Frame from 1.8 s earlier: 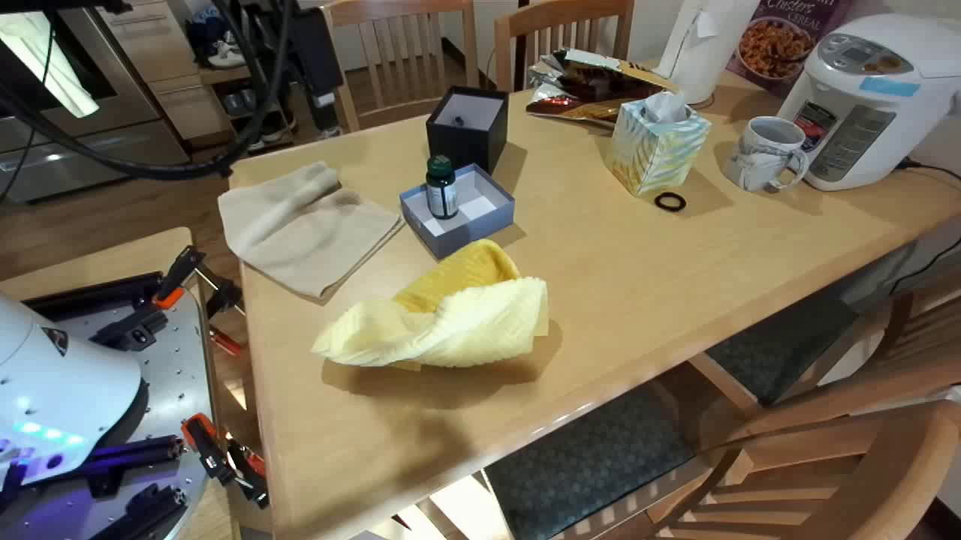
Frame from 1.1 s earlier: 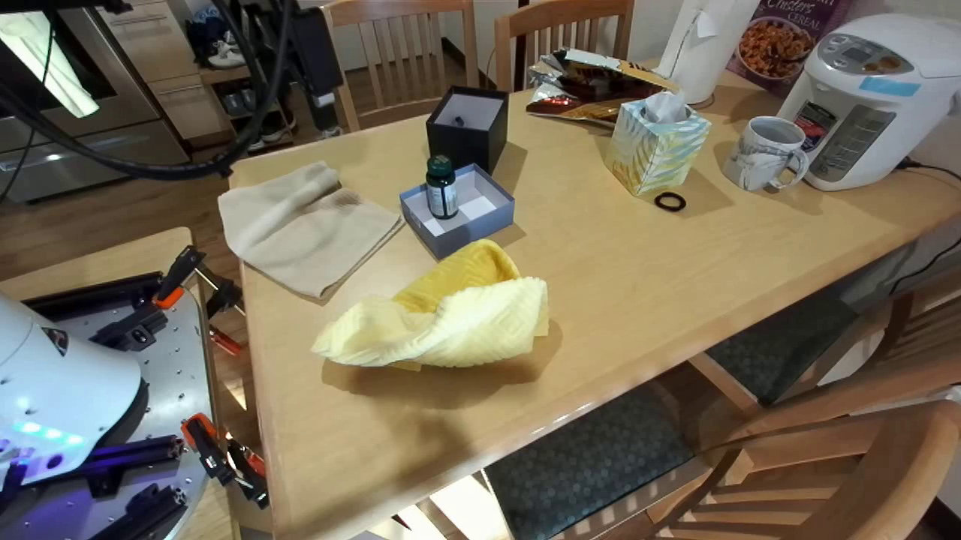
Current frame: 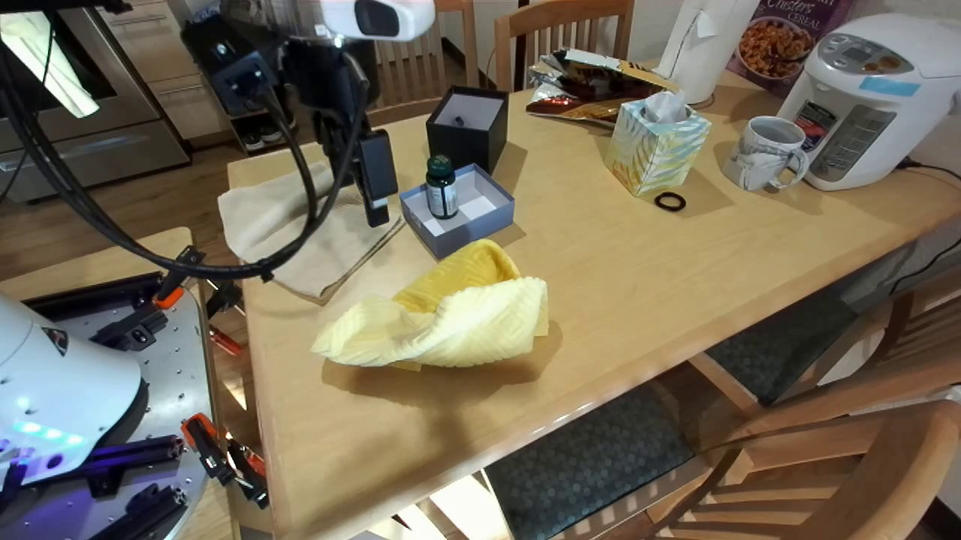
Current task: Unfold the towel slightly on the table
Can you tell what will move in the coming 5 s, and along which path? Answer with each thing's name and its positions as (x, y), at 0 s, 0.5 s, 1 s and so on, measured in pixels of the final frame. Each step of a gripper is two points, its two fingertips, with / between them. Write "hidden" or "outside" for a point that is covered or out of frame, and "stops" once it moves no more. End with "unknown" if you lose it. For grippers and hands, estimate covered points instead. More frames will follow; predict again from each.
yellow towel: (444, 312) (444, 312) (444, 312) (445, 313) (447, 310) (453, 287) (450, 252) (439, 223) (471, 181) (524, 131) (577, 81)
gripper: (378, 223)/(348, 188) (356, 291)/(341, 249) (345, 323)/(337, 281) (363, 338)/(360, 309) (371, 331)/(370, 325) (391, 264)/(390, 261) (396, 197)/(394, 195) (390, 160)/(388, 157) (408, 50)/(406, 48) outside outside

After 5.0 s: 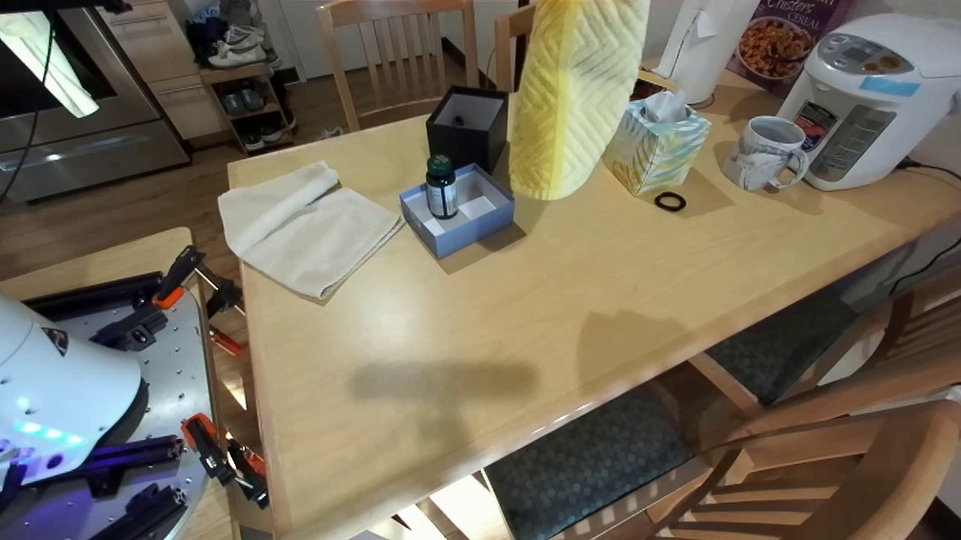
yellow towel: (577, 81) (587, 120) (597, 160) (603, 197) (533, 218) (468, 264) (463, 292) stops
gripper: outside outside (677, 46)/(672, 46) (627, 119)/(623, 119) (515, 153)/(511, 152) (403, 210)/(401, 208) (362, 254)/(357, 246) (369, 257)/(352, 231) (377, 242)/(357, 209) (394, 260)/(386, 228) (413, 256)/(414, 219)

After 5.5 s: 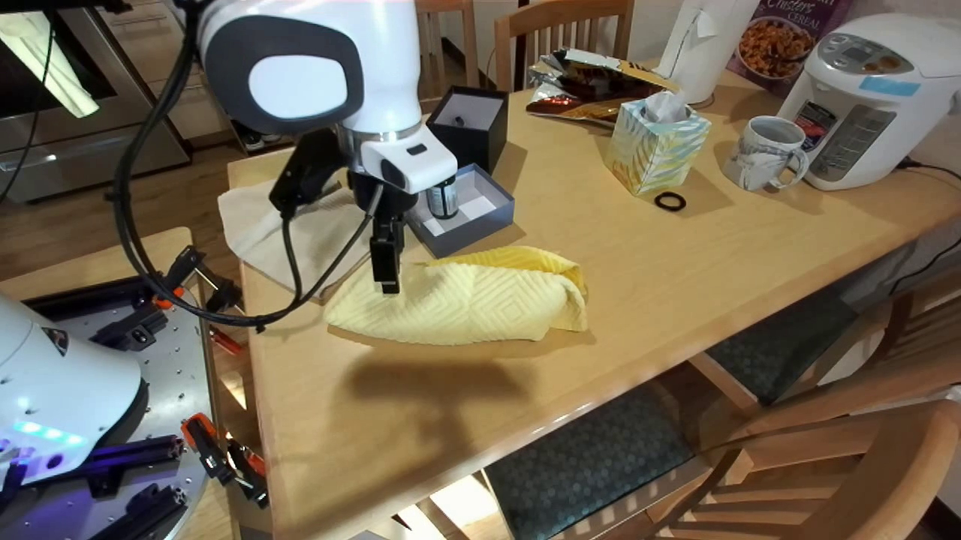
gripper: (392, 290)/(398, 249) (416, 267)/(417, 226) (375, 278)/(389, 240) (372, 270)/(394, 236) (365, 277)/(394, 248) (370, 285)/(401, 261) (381, 300)/(402, 284) (380, 301)/(402, 285) (372, 302)/(404, 280) (349, 299)/(387, 282) (355, 294)/(374, 286)

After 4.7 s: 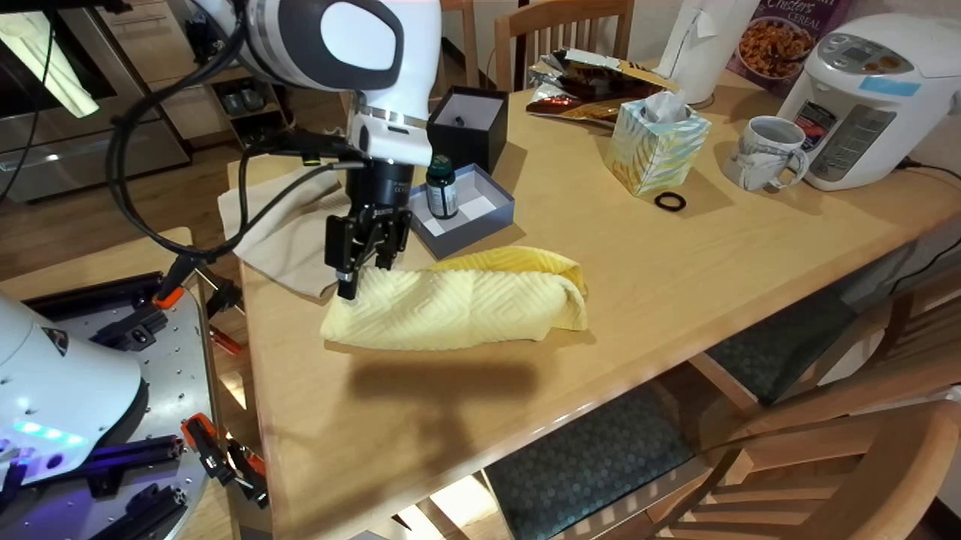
yellow towel: (458, 301) (458, 301) (458, 301) (457, 294) (456, 288) (452, 288) (447, 296) (439, 309) (427, 323) (419, 333) (416, 341)
gripper: (348, 297)/(381, 284) (358, 293)/(370, 287) (371, 286)/(373, 285) (389, 274)/(390, 272) (370, 246)/(370, 244) (352, 251)/(352, 249) (332, 291)/(332, 288) (339, 341)/(340, 338) (323, 375)/(325, 372) (296, 389)/(303, 382) (296, 381)/(327, 351)

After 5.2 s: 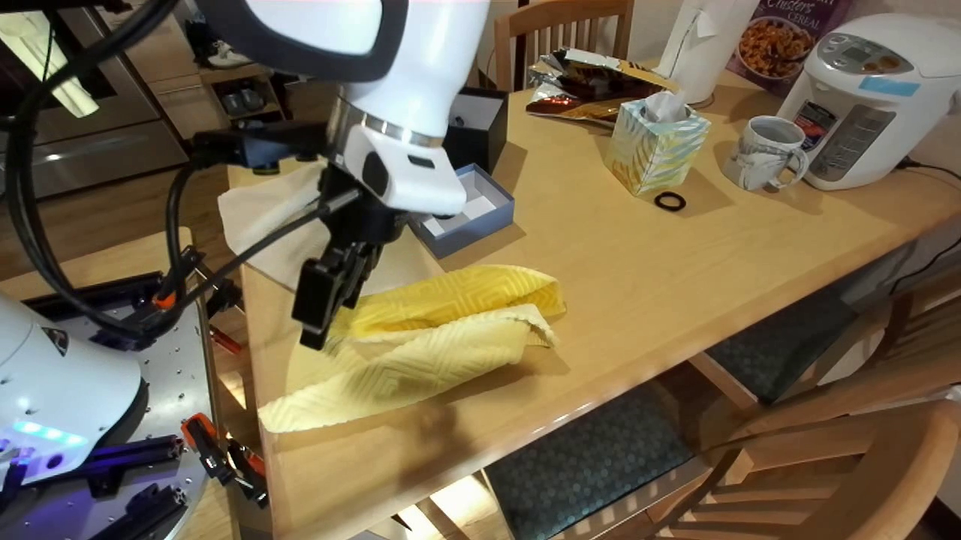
gripper: (313, 346)/(345, 310) (356, 218)/(368, 195) (430, 186)/(422, 168) (457, 252)/(451, 224) (458, 289)/(454, 254) (489, 275)/(473, 239) (500, 317)/(481, 274) (506, 333)/(488, 288) (495, 337)/(479, 292) (500, 345)/(485, 297) (501, 339)/(493, 312)

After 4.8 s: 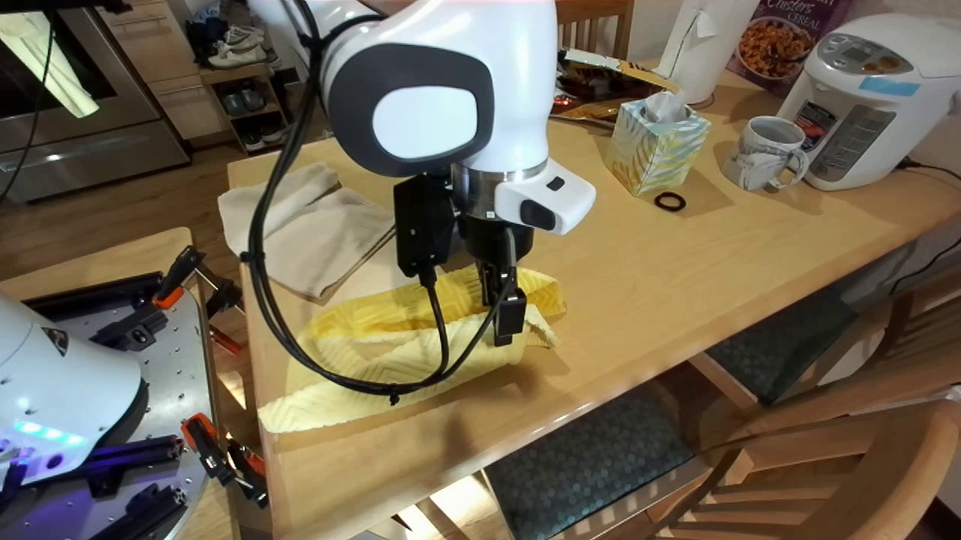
yellow towel: (414, 343) (416, 340) (417, 337) (421, 335) (424, 333) (432, 340) (435, 352) stops
gripper: (502, 342)/(492, 306) (497, 333)/(493, 321) (493, 298)/(493, 296) (488, 282)/(487, 280) (493, 278)/(492, 276) (538, 324)/(537, 322) (540, 367)/(539, 354) (530, 383)/(530, 344) (540, 352)/(538, 298) (516, 275)/(505, 225) (500, 248)/(479, 201)

